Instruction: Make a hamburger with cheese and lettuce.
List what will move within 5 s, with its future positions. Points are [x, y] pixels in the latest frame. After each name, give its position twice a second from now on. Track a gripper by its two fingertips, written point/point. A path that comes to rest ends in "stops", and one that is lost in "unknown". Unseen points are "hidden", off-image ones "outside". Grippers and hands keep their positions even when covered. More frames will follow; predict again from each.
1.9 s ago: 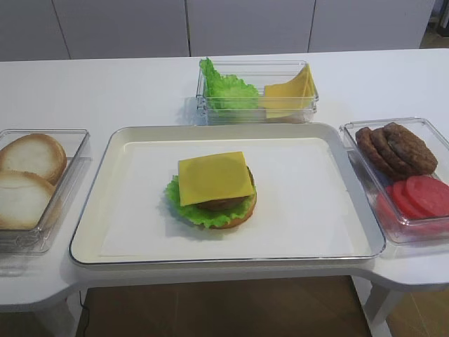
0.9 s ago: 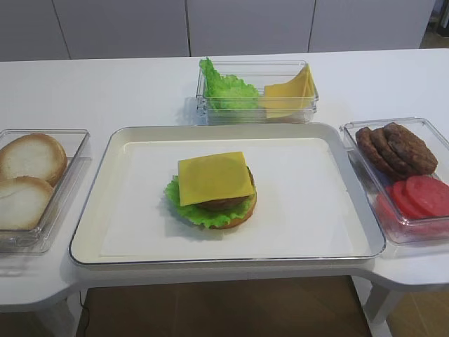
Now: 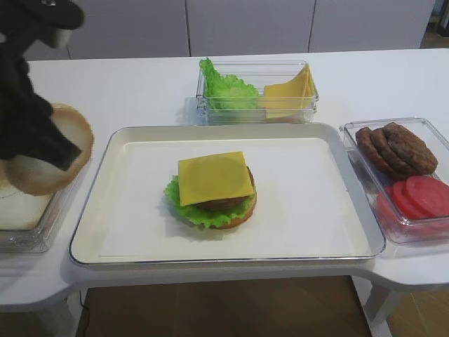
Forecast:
sesame top bun: [48, 150] [145, 124] hidden hidden hidden hidden hidden [214, 163] [214, 164] hidden hidden
robot's left gripper: outside/[16, 144] [126, 106]/[137, 119] [178, 113]/[185, 127] [190, 118]/[196, 132] [203, 126]/[208, 140] [210, 124]/[215, 138] [214, 130]/[217, 144] [216, 131]/[219, 145] [214, 133]/[219, 151] [213, 133]/[219, 154] [212, 140]/[220, 166]

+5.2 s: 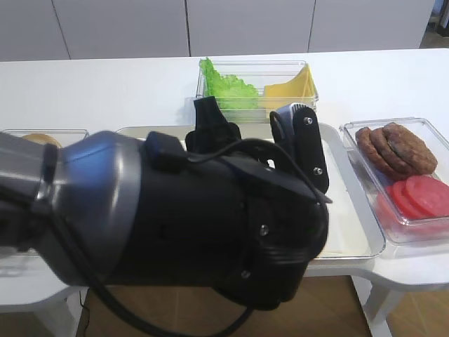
robot's left gripper: [212, 142]/[220, 168] [218, 144]/[228, 175] [223, 150]/[234, 184] [220, 152]/[232, 186] [211, 151]/[223, 186] [209, 153]/[224, 190] [206, 153]/[222, 190] [210, 152]/[228, 193] [208, 151]/[228, 193] [208, 151]/[229, 196] [202, 151]/[226, 198]

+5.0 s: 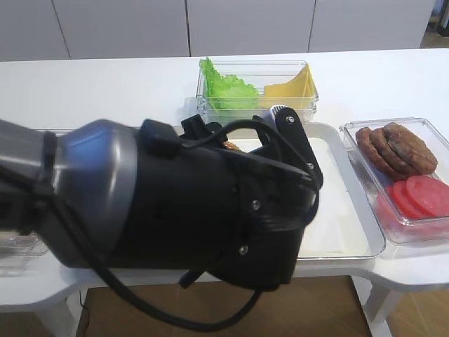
robot's left gripper: [202, 151]/[226, 198] [196, 156]/[221, 204] [194, 152]/[221, 201] [209, 109]/[244, 160] [149, 96]/[193, 127] [50, 81]/[99, 89] outside/[5, 39] outside outside outside outside

